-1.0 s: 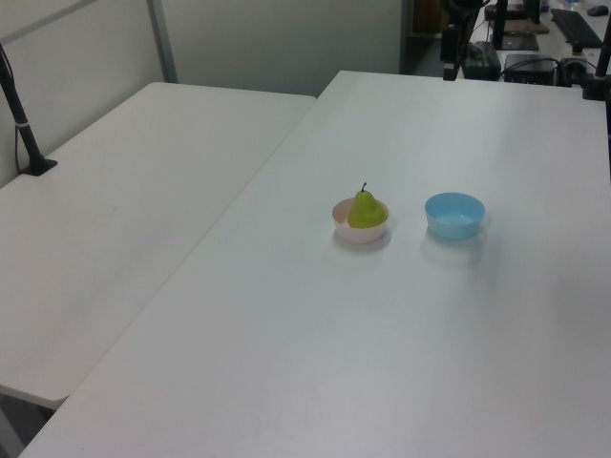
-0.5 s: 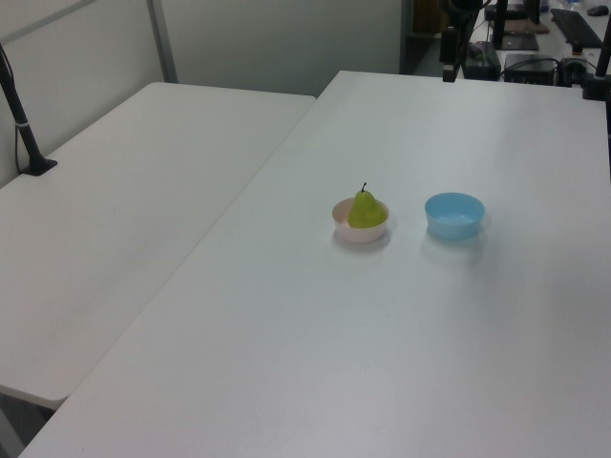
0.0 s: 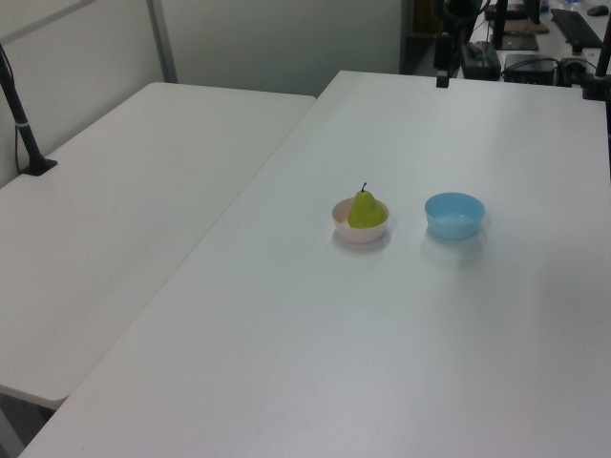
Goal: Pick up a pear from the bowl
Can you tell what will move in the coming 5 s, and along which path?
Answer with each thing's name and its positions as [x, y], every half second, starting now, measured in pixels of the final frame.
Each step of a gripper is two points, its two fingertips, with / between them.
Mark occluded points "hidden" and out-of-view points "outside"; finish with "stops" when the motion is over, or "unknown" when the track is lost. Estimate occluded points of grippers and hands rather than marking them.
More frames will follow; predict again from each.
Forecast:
green pear: [366, 212] [366, 212] [366, 212] [365, 212] [365, 213] [362, 209] [363, 179] [377, 152] [383, 160] stops
gripper: [451, 69]/[441, 88] [412, 111]/[404, 131] [378, 165]/[370, 188] [369, 188]/[361, 209] [366, 206]/[360, 223] [363, 205]/[357, 220] [363, 170]/[355, 183] [380, 145]/[370, 157] [386, 153]/[376, 165] [389, 145]/[375, 165] [396, 120]/[381, 141]

